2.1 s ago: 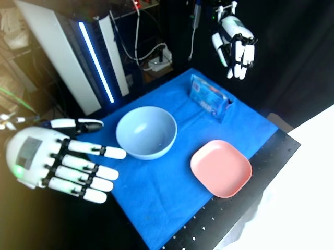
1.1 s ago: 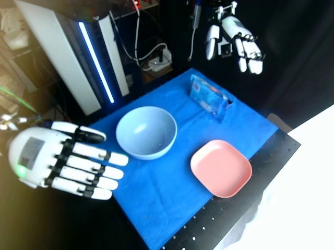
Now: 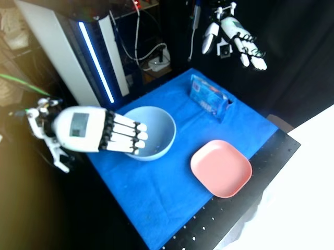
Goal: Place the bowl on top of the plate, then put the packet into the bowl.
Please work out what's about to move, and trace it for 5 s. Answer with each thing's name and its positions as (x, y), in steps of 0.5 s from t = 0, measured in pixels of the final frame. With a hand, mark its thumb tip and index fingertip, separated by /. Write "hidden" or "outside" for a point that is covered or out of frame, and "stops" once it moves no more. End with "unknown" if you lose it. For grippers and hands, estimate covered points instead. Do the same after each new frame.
light blue bowl: (146, 134) (146, 143) (150, 145) (156, 144) (162, 143) (174, 146) (196, 154) (214, 156) (227, 150) (227, 152) (224, 159)
left robot hand: (127, 133)/(145, 128) (124, 139)/(140, 132) (127, 139)/(143, 133) (131, 136)/(147, 131) (135, 133)/(151, 128) (146, 132)/(163, 127) (168, 135)/(186, 129) (188, 135)/(205, 130) (201, 132)/(216, 128) (201, 135)/(215, 132) (202, 143)/(218, 140)

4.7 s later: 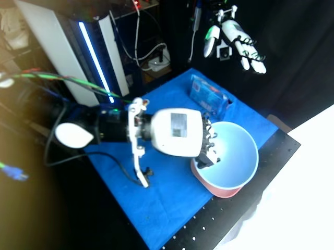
light blue bowl: (225, 155) (223, 161) stops
blue plastic packet: (210, 98) (210, 98) (210, 98) (210, 98) (210, 98) (210, 98) (210, 98) (208, 98) (209, 100) (204, 97) (198, 93)
left robot hand: (199, 138)/(213, 135) (204, 147)/(222, 144) (211, 133)/(232, 125) (210, 126)/(234, 116) (197, 128)/(226, 119) (184, 130)/(218, 123) (176, 131)/(213, 126) (176, 132)/(213, 127) (174, 135)/(211, 133) (172, 137)/(209, 137) (170, 139)/(207, 141)
right robot hand: (205, 56)/(247, 69) (206, 56)/(247, 69) (206, 56)/(248, 68) (204, 57)/(246, 71) (198, 62)/(241, 76) (192, 66)/(236, 82) (186, 70)/(230, 90) (183, 74)/(226, 98) (188, 81)/(227, 101) (194, 85)/(224, 100) (200, 88)/(220, 98)

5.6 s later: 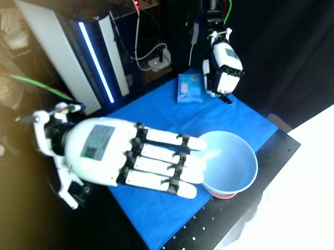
blue plastic packet: (190, 88) (190, 88) (190, 88) (190, 88) (190, 88) (191, 90) (195, 88) (202, 78) (213, 67) (224, 75) (238, 91)
left robot hand: (168, 141)/(205, 145) (166, 141)/(203, 148) (165, 141)/(202, 148) (161, 140)/(202, 149) (157, 140)/(200, 153) (155, 140)/(197, 156) (155, 139)/(197, 156) (156, 139)/(197, 156) (156, 139)/(197, 157) (155, 141)/(195, 158) (157, 140)/(197, 156)
right robot hand: (207, 91)/(216, 95) (191, 76)/(216, 89) (177, 72)/(208, 89) (168, 74)/(192, 94) (169, 76)/(191, 99) (175, 83)/(192, 103) (181, 87)/(198, 101) (189, 82)/(205, 90) (198, 73)/(211, 78) (206, 83)/(220, 88) (218, 100)/(239, 103)

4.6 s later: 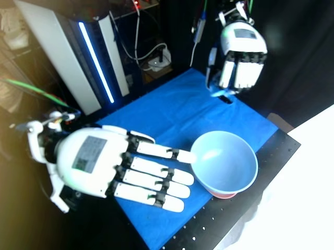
blue plastic packet: (226, 79) (241, 94) (249, 111) (250, 128) (247, 139) (246, 142) (248, 157) (233, 162) stops
left robot hand: (154, 141)/(195, 158) (158, 139)/(198, 156) (162, 139)/(204, 155) (168, 138)/(209, 156) (171, 136)/(211, 159) (173, 138)/(212, 166) (173, 140)/(212, 165) (173, 141)/(211, 168) (162, 138)/(199, 168) (128, 136)/(161, 161) (88, 136)/(100, 165)
right robot hand: (208, 87)/(222, 91) (221, 103)/(243, 106) (227, 120)/(261, 122) (228, 137)/(267, 143) (227, 146)/(271, 156) (225, 149)/(274, 162) (225, 149)/(269, 177) (217, 141)/(296, 174) (219, 107)/(303, 123) (213, 70)/(275, 72) (201, 64)/(247, 67)

